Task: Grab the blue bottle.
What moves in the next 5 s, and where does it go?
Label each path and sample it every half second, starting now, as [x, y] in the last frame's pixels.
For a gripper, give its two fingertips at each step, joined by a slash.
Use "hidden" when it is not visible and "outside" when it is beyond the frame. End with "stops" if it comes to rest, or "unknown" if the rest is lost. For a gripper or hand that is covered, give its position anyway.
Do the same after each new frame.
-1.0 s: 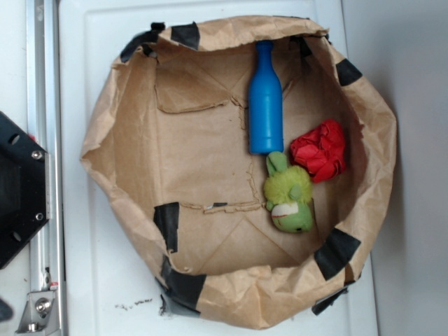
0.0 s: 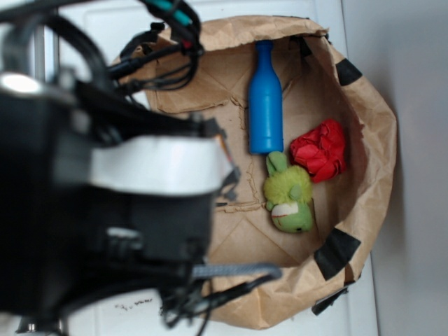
crumpled red paper: [320, 151] [320, 151] [320, 151] [320, 151] [320, 151] [320, 151] [320, 151] [320, 151] [320, 151] [317, 151] [309, 158]
robot's right gripper: [145, 160]/[174, 258] [162, 153]/[236, 208] [207, 118]/[282, 150] [229, 109]/[298, 144] [229, 109]/[298, 144] [221, 127]/[287, 155] [214, 156]/[278, 179] [216, 129]/[279, 146] [234, 117]/[295, 130] [238, 112]/[297, 125] [242, 113]/[299, 126]

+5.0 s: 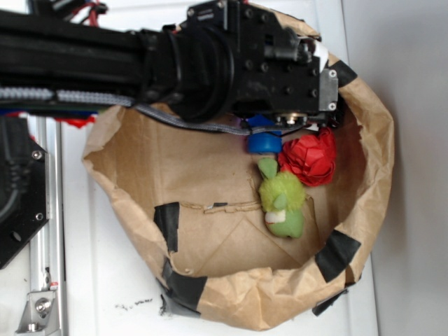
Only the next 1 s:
blue plastic bottle: [265, 102] [267, 110] [268, 118]
robot's right gripper: [242, 113]/[299, 126] [252, 116]/[297, 127] [251, 117]/[295, 145]

